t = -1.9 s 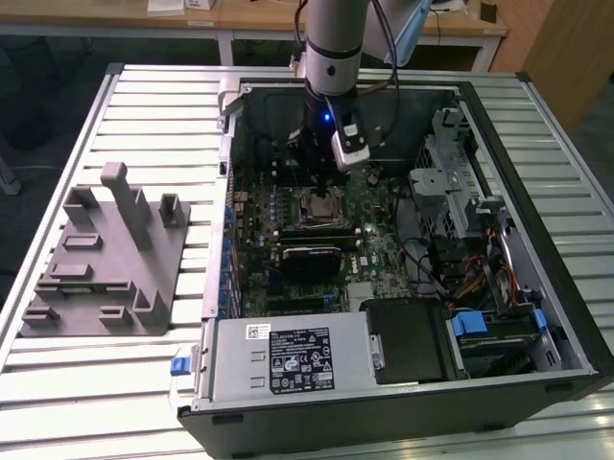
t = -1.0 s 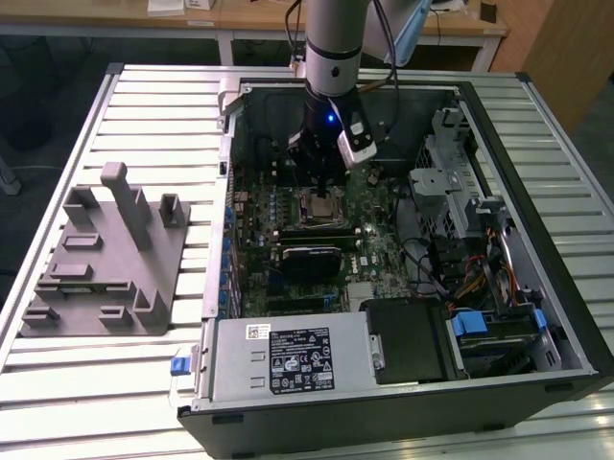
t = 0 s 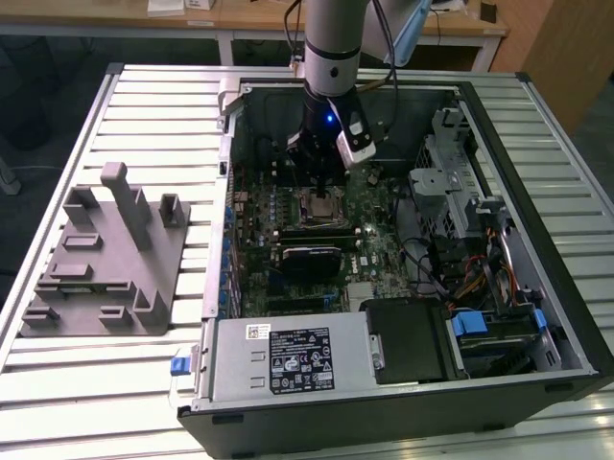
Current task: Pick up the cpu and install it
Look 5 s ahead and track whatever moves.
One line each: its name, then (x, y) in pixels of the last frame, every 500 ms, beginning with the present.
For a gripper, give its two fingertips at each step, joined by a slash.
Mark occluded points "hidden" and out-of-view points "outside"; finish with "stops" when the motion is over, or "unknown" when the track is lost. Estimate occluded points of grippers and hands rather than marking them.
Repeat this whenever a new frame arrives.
black robot gripper: (320, 198)/(321, 195) (319, 199)/(320, 195) (317, 200)/(318, 196) (315, 201)/(316, 197) (312, 203)/(313, 199) (310, 205)/(311, 201) (309, 206)/(310, 202) (309, 207)/(309, 204) stops

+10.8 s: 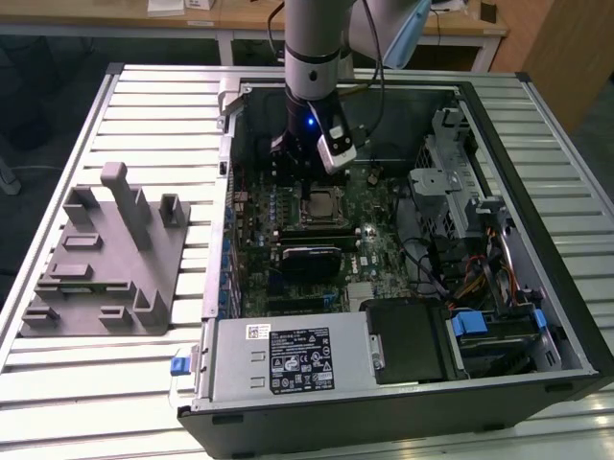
black robot gripper: (305, 201)/(306, 197) (310, 201)/(311, 197) (315, 201)/(316, 197) (320, 200)/(321, 197) (323, 199)/(324, 195) (323, 197)/(324, 194) (323, 195)/(324, 192) (323, 195)/(324, 192) (320, 196)/(321, 192) (314, 196)/(315, 193) (308, 197)/(309, 193)

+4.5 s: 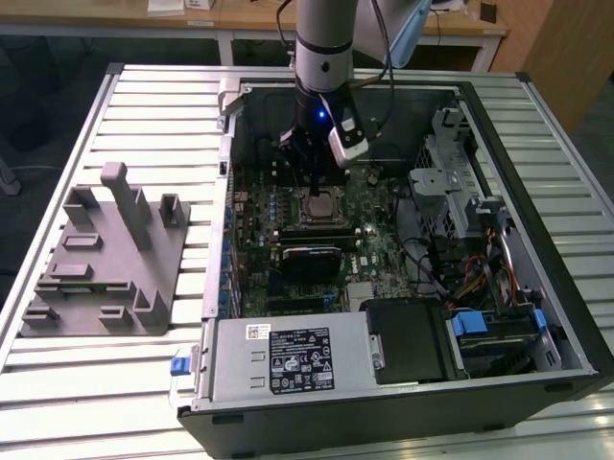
black robot gripper: (314, 196)/(315, 193) (308, 197)/(309, 193) (302, 197)/(303, 193) (297, 196)/(298, 192) (297, 190)/(298, 186) (297, 183)/(298, 179) (297, 177)/(298, 173) (296, 175)/(297, 171) (293, 174)/(294, 171) stops

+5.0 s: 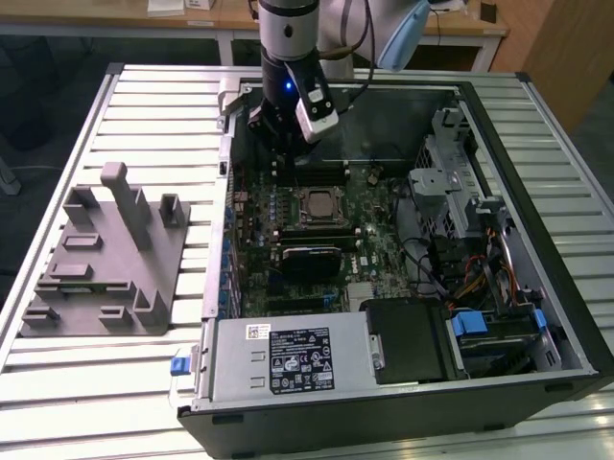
metal CPU socket lever: (295, 176) (295, 176) (295, 176) (295, 176) (295, 176) (296, 176) (298, 176) (299, 175) (301, 175) (306, 176) (317, 178)
black robot gripper: (289, 173)/(290, 170) (287, 175)/(288, 171) (285, 176)/(286, 172) (283, 178)/(284, 174) (281, 179)/(282, 175) (284, 178)/(285, 174) (288, 176)/(289, 172) (292, 174)/(293, 170) (296, 172)/(297, 168) (299, 170)/(300, 166) (302, 169)/(303, 165)

